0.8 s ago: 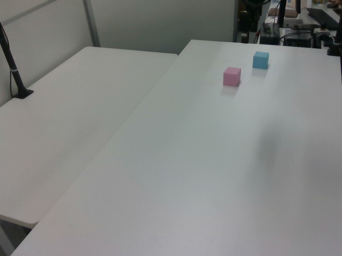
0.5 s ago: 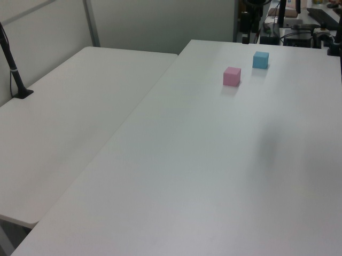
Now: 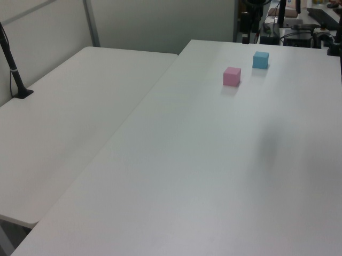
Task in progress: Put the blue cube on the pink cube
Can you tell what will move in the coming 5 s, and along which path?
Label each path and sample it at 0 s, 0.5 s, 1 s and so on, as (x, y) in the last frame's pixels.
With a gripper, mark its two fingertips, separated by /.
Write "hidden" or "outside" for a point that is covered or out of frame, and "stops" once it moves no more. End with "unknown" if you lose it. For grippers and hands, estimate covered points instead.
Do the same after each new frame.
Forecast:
blue cube: (261, 60) (261, 60) (261, 60) (261, 60) (261, 60) (260, 60) (258, 59) (246, 52) (233, 51) (229, 61) (231, 64)
gripper: (255, 34)/(246, 44) (258, 29)/(250, 39) (272, 28)/(265, 37) (276, 42)/(270, 52) (274, 45)/(268, 55) (270, 53)/(263, 63) (267, 58)/(261, 66) (252, 50)/(247, 55) (230, 54)/(225, 58) (234, 62)/(229, 67) (239, 61)/(232, 69)

